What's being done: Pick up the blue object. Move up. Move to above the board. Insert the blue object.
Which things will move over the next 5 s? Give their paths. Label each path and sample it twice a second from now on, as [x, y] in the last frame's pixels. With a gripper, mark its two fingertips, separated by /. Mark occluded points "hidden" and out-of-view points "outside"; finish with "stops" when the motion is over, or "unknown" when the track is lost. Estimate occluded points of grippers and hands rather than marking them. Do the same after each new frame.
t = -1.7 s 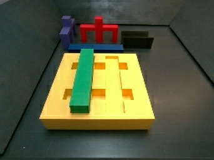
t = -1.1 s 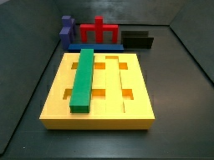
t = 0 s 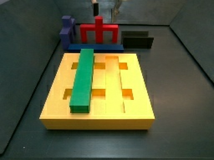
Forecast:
robot gripper: [96, 16]/[113, 22] [97, 22]/[108, 30] [99, 28]/[104, 37] [99, 34]/[99, 44] [96, 38]/[96, 48] [93, 43]/[93, 52] [93, 46]/[92, 56] [93, 47]/[92, 57] [92, 48]/[91, 57] [91, 51]/[91, 56] [91, 51]/[90, 55]

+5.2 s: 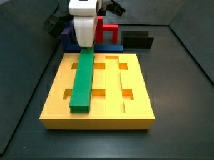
long blue bar: [95, 51] [95, 40] [93, 5] hidden hidden hidden hidden hidden hidden hidden hidden
robot gripper: [91, 50]/[90, 55] [91, 39]/[90, 43] [89, 3]/[88, 7] outside outside outside outside outside outside outside outside

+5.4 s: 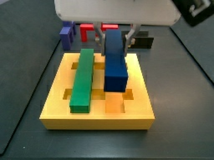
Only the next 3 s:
long blue bar: [115, 57] [115, 62] [114, 71] [112, 75] [113, 76] [113, 78] [113, 80]
robot gripper: [103, 55]/[125, 56] [104, 62]/[126, 62] [103, 70]/[124, 70] [102, 74]/[122, 74] [103, 76]/[122, 76] [103, 78]/[123, 77] [104, 79]/[123, 79]

